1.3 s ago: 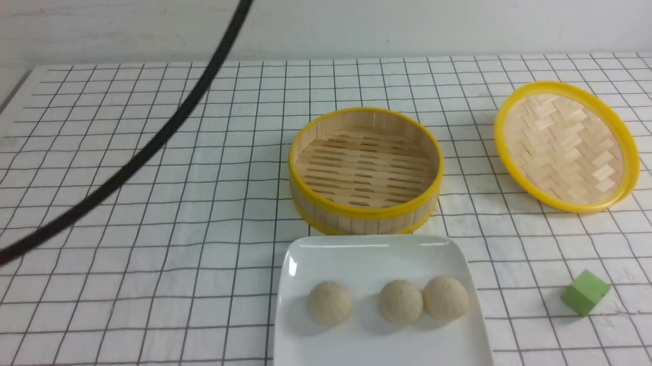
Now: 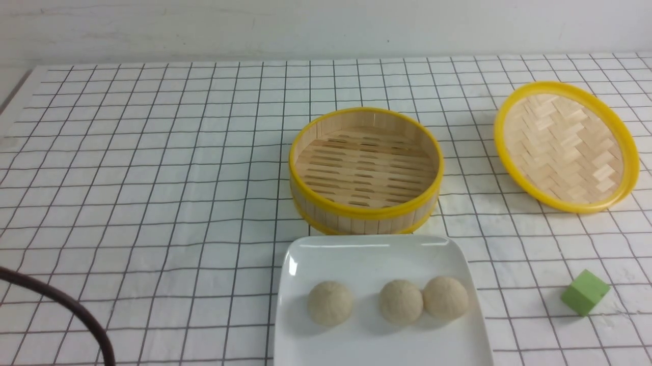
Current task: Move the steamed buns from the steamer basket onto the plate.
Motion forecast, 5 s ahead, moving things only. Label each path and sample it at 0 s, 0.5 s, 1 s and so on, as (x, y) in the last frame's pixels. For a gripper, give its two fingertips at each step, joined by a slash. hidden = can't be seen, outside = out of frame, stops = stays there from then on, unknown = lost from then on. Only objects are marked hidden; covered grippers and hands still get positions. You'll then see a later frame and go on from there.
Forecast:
yellow-rimmed bamboo steamer lid: (566, 147) (566, 147) (566, 147) (566, 147) (566, 147) (565, 147) (563, 147) (556, 145) (553, 140) stops
robot's left gripper: outside outside outside (58, 361)/outside (38, 332)/(54, 338) outside outside stops

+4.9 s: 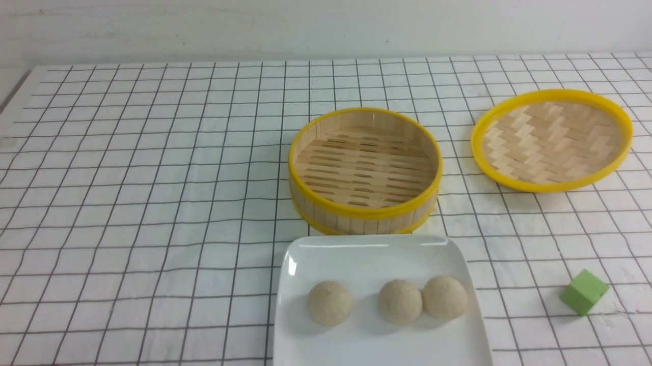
yellow-rimmed bamboo steamer lid: (551, 140) (554, 143) (558, 146) stops

